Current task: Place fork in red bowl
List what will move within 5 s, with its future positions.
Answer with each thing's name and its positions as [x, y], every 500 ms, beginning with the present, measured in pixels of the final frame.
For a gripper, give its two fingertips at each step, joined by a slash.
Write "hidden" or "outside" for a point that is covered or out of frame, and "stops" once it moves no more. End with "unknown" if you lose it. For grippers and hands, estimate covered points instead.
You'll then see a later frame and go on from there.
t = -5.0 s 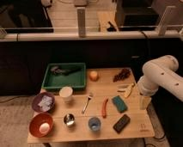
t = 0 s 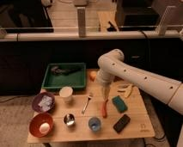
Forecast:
robot's right gripper: [103, 97]/[94, 81] [101, 97]/[91, 81] [99, 97]/[91, 82] [98, 98]/[90, 83] [96, 99]/[88, 85] [96, 101]/[88, 87] [95, 102]/[87, 88] [93, 102]/[82, 89] [92, 103]/[80, 92] [92, 104]/[79, 93] [90, 105]/[77, 94]

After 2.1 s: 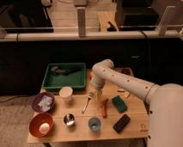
metal fork: [87, 103] [87, 103] [87, 103] [87, 103] [87, 103] [87, 103] [87, 103] [87, 102] [86, 101] [84, 100] [83, 100]
robot's right gripper: [96, 100]/[88, 85] [96, 101]/[88, 88] [95, 102]/[86, 88] [92, 102]/[81, 90] [93, 103]/[80, 92] [92, 104]/[79, 93] [90, 105]/[77, 95] [88, 104]/[78, 96] [88, 104]/[78, 97] [86, 104]/[79, 99] [85, 104]/[79, 100]

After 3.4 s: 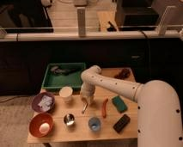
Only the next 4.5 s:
metal fork: [87, 103] [86, 102] [85, 101] [83, 100] [82, 99] [80, 98] [79, 97] [77, 96] [76, 95] [74, 94]
robot's right gripper: [88, 104]/[79, 96] [89, 104]/[78, 96] [87, 104]/[79, 99] [85, 104]/[79, 100] [84, 103]/[80, 101] [83, 98]/[82, 97] [82, 95]/[81, 94] [79, 94]/[78, 93] [76, 93]/[75, 93] [72, 94]/[71, 93]

